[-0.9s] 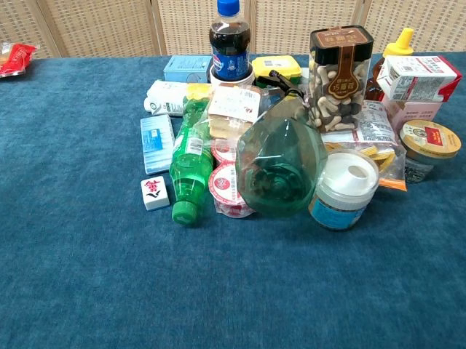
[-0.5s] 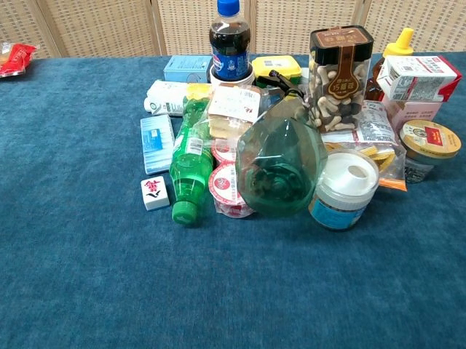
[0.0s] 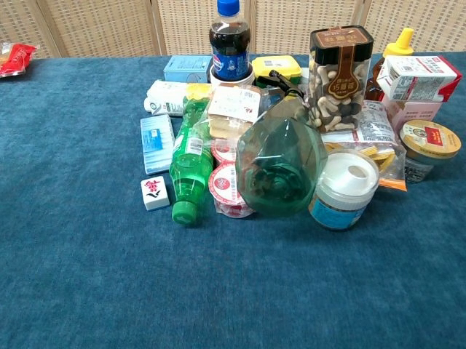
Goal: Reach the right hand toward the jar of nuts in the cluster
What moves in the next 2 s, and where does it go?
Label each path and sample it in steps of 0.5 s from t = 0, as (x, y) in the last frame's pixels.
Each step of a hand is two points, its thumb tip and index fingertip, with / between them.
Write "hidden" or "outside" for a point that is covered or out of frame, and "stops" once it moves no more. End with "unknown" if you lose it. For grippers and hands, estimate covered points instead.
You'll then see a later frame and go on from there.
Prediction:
five-fingered robot hand: outside (431, 81)/(424, 9) (376, 86)/(363, 14) (335, 87)/(320, 21) (323, 85)/(310, 25)

